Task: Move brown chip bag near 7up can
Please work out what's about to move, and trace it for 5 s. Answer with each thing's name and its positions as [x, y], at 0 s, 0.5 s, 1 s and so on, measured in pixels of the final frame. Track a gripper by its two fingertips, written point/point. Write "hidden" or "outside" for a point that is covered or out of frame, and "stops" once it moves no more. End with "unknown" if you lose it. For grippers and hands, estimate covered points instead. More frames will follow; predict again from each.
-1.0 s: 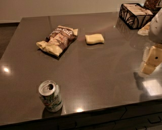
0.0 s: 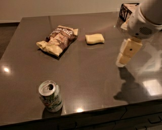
brown chip bag: [58, 41] [58, 41] [58, 41] [58, 41] [58, 41] [58, 41] [58, 41] [58, 41] [57, 40] [56, 38] [55, 42]
robot gripper: [120, 66]/[121, 27] [98, 59]/[106, 25] [76, 54]/[88, 23] [62, 54]/[77, 25] [48, 55]/[66, 27] [44, 54]/[64, 29] [43, 54]/[63, 32] [44, 53]/[60, 37] [49, 51]/[55, 44] [54, 47]/[57, 42] [56, 48]/[58, 44]

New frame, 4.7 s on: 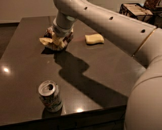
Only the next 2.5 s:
brown chip bag: [56, 38] [55, 44] [54, 51] [56, 59] [58, 61] [58, 63]
robot gripper: [55, 45]/[58, 41] [56, 49]/[58, 45] [57, 53]/[59, 48] [61, 63]/[62, 58] [63, 68]/[64, 62] [65, 70]/[65, 64]

